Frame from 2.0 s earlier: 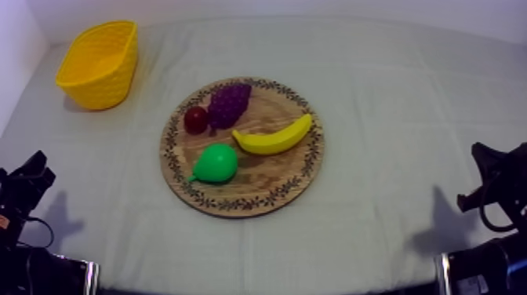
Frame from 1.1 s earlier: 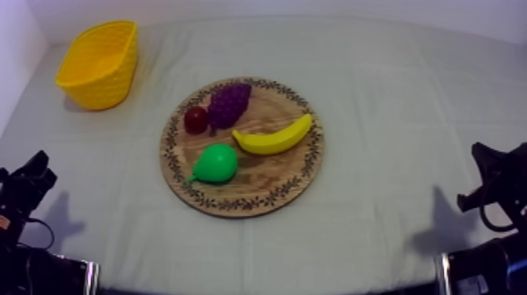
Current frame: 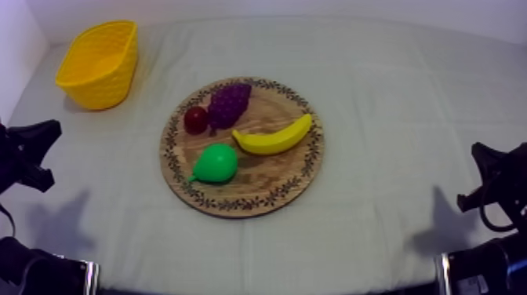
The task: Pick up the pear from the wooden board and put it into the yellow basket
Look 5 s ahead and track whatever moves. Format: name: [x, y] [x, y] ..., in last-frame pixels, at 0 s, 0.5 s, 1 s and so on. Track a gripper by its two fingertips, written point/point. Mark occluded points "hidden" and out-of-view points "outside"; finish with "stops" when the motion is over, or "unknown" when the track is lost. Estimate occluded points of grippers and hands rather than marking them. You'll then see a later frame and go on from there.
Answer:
robot's left gripper: [60, 132]/[60, 132] [52, 92]/[52, 92] [71, 73]/[71, 73] [131, 85]/[131, 85] [191, 125]/[191, 125] [212, 127]/[212, 128] [200, 130]/[204, 141] [188, 117]/[202, 163] [191, 122]/[209, 186] [194, 136]/[213, 190] [203, 143]/[222, 189]

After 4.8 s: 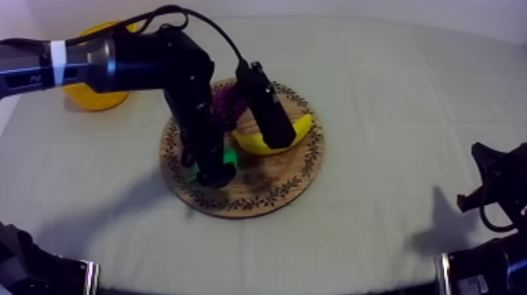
green toy pear: [216, 164] [216, 164] [216, 162] [218, 153] [208, 116] [198, 117] [187, 121] [159, 84] [110, 43] [78, 31] [73, 38]
robot's left gripper: [201, 140]/[220, 188] [206, 148]/[224, 193] [210, 153]/[224, 184] [211, 147]/[226, 180] [198, 111]/[217, 149] [179, 105]/[214, 129] [172, 119]/[215, 127] [146, 88]/[184, 89] [96, 46]/[129, 42] [64, 37]/[93, 30] [65, 44]/[93, 39]

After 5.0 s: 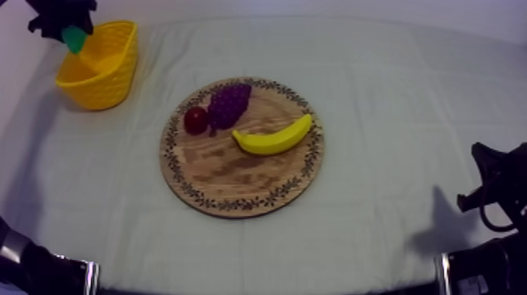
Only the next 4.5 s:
green toy pear: [73, 38] [86, 53] [95, 62] stops
robot's left gripper: [65, 44]/[93, 39] [81, 63]/[107, 59] [87, 69]/[113, 65] [79, 68]/[116, 62] [70, 61]/[108, 56] [48, 56]/[87, 49] [27, 65]/[60, 59] [10, 78]/[35, 74] [2, 102]/[22, 99] [18, 129]/[20, 129]

